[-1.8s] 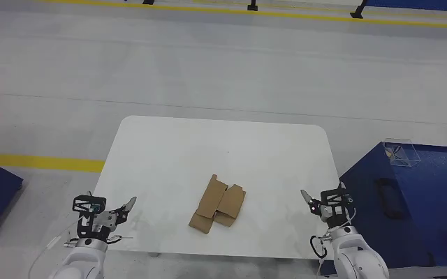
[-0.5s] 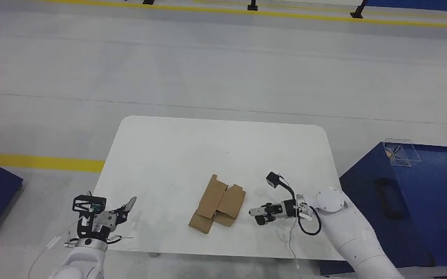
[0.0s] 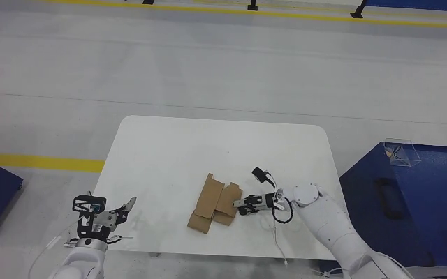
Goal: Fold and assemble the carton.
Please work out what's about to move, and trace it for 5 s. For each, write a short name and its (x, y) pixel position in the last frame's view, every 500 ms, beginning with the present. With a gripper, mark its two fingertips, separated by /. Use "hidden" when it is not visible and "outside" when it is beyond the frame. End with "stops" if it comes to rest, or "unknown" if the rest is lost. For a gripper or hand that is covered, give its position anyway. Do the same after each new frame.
brown cardboard carton: (214, 204) (213, 204) (211, 186) (213, 172) (231, 169) (250, 159) (274, 137) (297, 115) (222, 142) (295, 77) (293, 76)
robot's right gripper: (232, 203)/(238, 208) (227, 202)/(233, 206) (223, 197)/(224, 197) (228, 169)/(228, 169) (262, 171)/(261, 171) (263, 171)/(263, 171) (263, 171)/(262, 171) (302, 126)/(301, 127) (238, 153)/(238, 153) (303, 98)/(303, 98) (302, 96)/(302, 96)

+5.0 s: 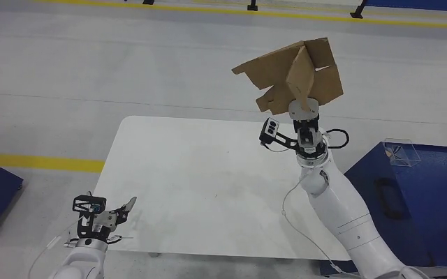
brown cardboard carton: (293, 76) (302, 69) (278, 103) (247, 142) (236, 154) (309, 100) (283, 119) (257, 138) (266, 132) (262, 139) (246, 158)
robot's right gripper: (302, 96)/(302, 96) (312, 89)/(312, 90) (351, 107)/(350, 107) (264, 155)/(264, 155) (252, 167)/(252, 167) (315, 126)/(315, 126) (327, 117)/(328, 117) (277, 157)/(277, 157) (259, 179)/(259, 179) (317, 131)/(318, 131) (248, 186)/(248, 186)

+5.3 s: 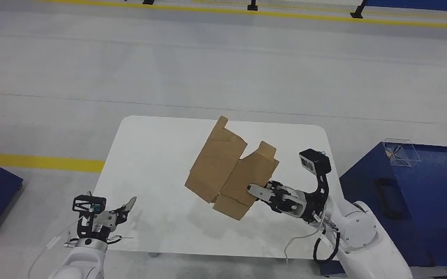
brown cardboard carton: (231, 172) (255, 146) (323, 114) (249, 147) (248, 163) (246, 179) (239, 195) (221, 210) (205, 223) (198, 226) (196, 221)
robot's left gripper: (91, 193)/(136, 199) (91, 193)/(136, 199) (91, 193)/(136, 199) (91, 193)/(136, 199) (91, 193)/(136, 199) (91, 193)/(136, 199) (91, 193)/(136, 199) (131, 198)/(144, 190) (179, 228)/(180, 213) (190, 228)/(189, 224) (187, 225)/(187, 225)
robot's right gripper: (247, 187)/(247, 186) (281, 172)/(281, 171) (338, 131)/(337, 131) (263, 161)/(263, 162) (343, 141)/(342, 141) (281, 189)/(280, 189) (263, 195)/(263, 195) (242, 205)/(242, 205) (219, 225)/(219, 225) (215, 226)/(214, 226) (222, 219)/(214, 232)

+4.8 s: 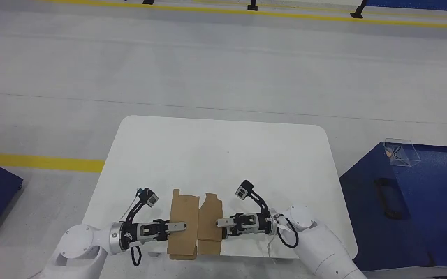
brown cardboard carton: (196, 225) (198, 216) (207, 183) (219, 190) (216, 201) (214, 212) (212, 223) (212, 231) (214, 235) stops
robot's left gripper: (187, 225)/(187, 225) (189, 216)/(189, 216) (196, 184)/(195, 184) (207, 189)/(207, 188) (206, 186)/(197, 181) (163, 175)/(126, 166) (206, 190)/(179, 176) (201, 171)/(175, 159) (218, 202)/(206, 181) stops
robot's right gripper: (217, 222)/(213, 230) (233, 205)/(221, 217) (242, 217)/(232, 205) (221, 219)/(221, 205) (222, 209)/(222, 209) (229, 211)/(229, 211) (224, 233)/(224, 233) (223, 238)/(223, 238) (225, 241)/(225, 241) (229, 237)/(229, 237) (229, 237)/(229, 237)

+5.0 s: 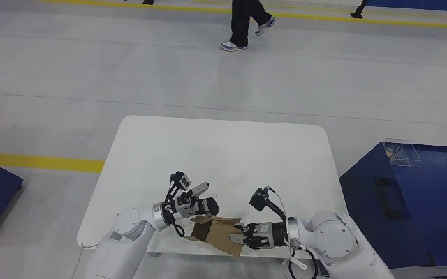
brown cardboard carton: (217, 234) (225, 231) (232, 227) (230, 227) (227, 224) (226, 223) (227, 224) (229, 225) (228, 229) (224, 234) (223, 234)
robot's left gripper: (219, 205)/(206, 183) (219, 205)/(206, 183) (195, 194)/(199, 187) (180, 212)/(205, 214) (179, 214)/(203, 217) (179, 216)/(205, 218) (181, 217)/(209, 219) (188, 222)/(216, 225) (191, 221)/(218, 224) (195, 225)/(222, 229) (207, 226)/(218, 228)
robot's right gripper: (229, 237)/(229, 237) (229, 237)/(229, 237) (242, 234)/(242, 234) (244, 233)/(244, 233) (237, 228)/(237, 227) (237, 226)/(237, 226) (239, 234)/(239, 234) (239, 230)/(239, 229) (240, 229)/(240, 229) (235, 236)/(235, 236) (236, 237)/(236, 237)

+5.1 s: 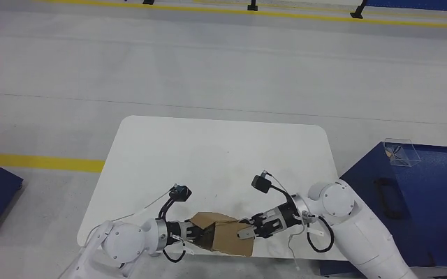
brown cardboard carton: (223, 234) (220, 226) (218, 219) (218, 209) (220, 196) (224, 189) (225, 187) stops
robot's left gripper: (212, 225)/(215, 226) (212, 206)/(213, 206) (213, 204)/(213, 204) (216, 199)/(216, 198) (221, 198)/(221, 198) (231, 204)/(231, 204) (232, 199)/(232, 199) (234, 199)/(234, 199) (235, 203)/(235, 202) (235, 204)/(235, 203) (233, 199)/(233, 198)
robot's right gripper: (237, 236)/(237, 236) (255, 229)/(248, 219) (258, 230)/(249, 218) (274, 203)/(267, 193) (274, 198)/(273, 189) (252, 194)/(262, 187) (239, 203)/(249, 197) (248, 197)/(251, 195) (257, 194)/(258, 191) (251, 199)/(255, 193) (249, 206)/(252, 197)

